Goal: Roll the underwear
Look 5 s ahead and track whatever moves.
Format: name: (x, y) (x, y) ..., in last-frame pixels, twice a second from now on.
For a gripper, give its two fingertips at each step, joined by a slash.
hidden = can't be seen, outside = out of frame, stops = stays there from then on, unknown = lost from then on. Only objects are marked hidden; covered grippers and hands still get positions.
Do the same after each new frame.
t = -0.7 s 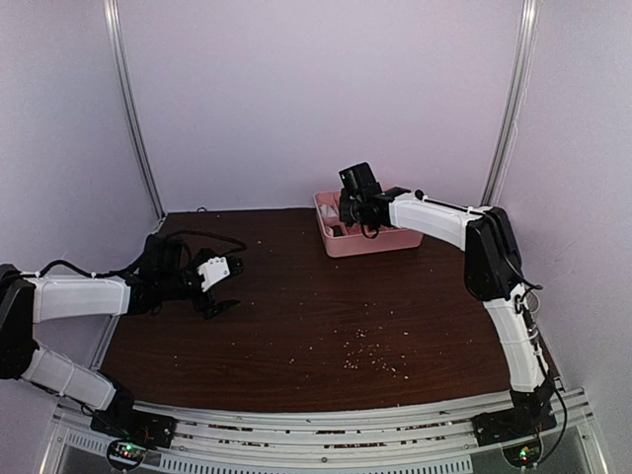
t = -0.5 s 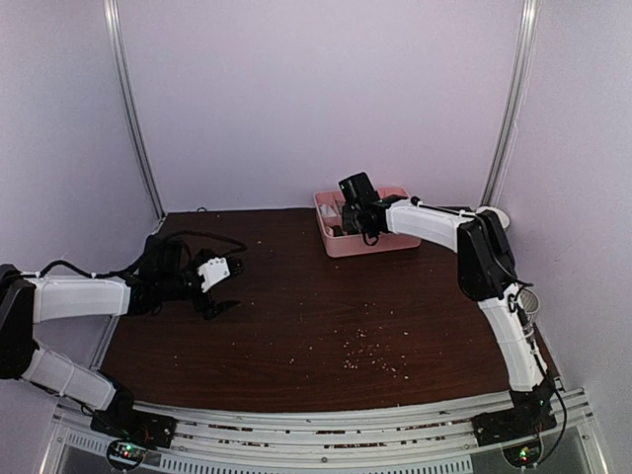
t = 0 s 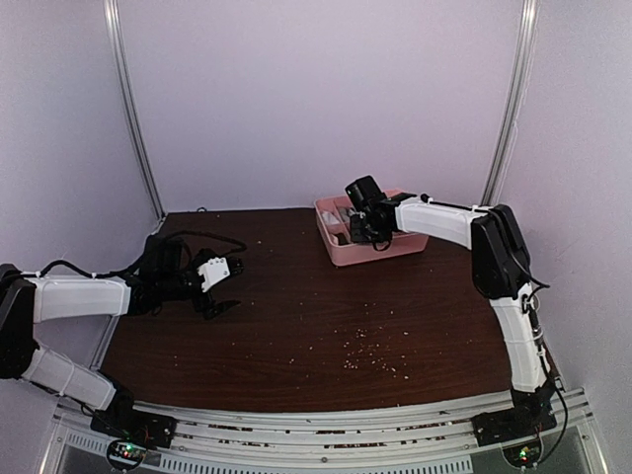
pink divided organizer box: (371, 228) (377, 244) (379, 250) stops
rolled dark navy underwear: (357, 237) (363, 257) (365, 264) stops
right gripper: (353, 242)/(363, 241) (358, 262)/(369, 260) (358, 269)/(370, 267) (359, 266)/(372, 264) (359, 264)/(372, 262) (359, 264)/(372, 262) (358, 269)/(371, 267) (359, 268)/(372, 266) (358, 258)/(371, 257) (380, 257)/(384, 244) (401, 258)/(401, 234)

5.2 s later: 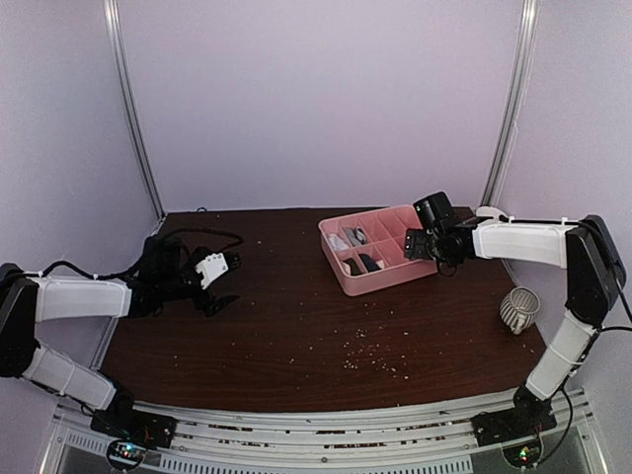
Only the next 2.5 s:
pink divided organizer box: (382, 251) (379, 251) (348, 253) (305, 264) (281, 271) (281, 271)
rolled dark navy underwear: (368, 264) (368, 264) (334, 267) (286, 280) (260, 288) (260, 288)
left gripper: (240, 259)/(239, 296) (235, 250)/(237, 287) (228, 243)/(231, 282) (222, 240)/(222, 281) (190, 224)/(198, 267) (161, 210)/(180, 253)
right gripper: (406, 256)/(407, 232) (410, 252)/(414, 229) (381, 262)/(385, 239) (338, 279)/(341, 253) (362, 286)/(363, 259) (408, 285)/(408, 257)

